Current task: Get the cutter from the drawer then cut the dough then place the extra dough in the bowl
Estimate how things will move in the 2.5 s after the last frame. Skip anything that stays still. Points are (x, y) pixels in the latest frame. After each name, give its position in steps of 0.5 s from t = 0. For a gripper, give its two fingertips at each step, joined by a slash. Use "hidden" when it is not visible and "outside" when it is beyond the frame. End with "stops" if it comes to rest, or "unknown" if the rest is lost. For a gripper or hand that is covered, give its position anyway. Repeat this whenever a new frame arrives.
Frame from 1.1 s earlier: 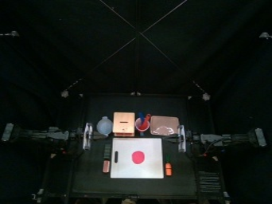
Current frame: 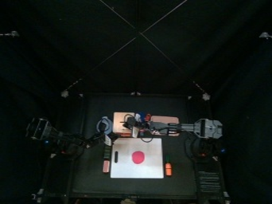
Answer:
robot's left gripper: (119, 135)/(119, 135) (121, 135)/(121, 135) (121, 136)/(124, 137) (121, 134)/(126, 135) stops

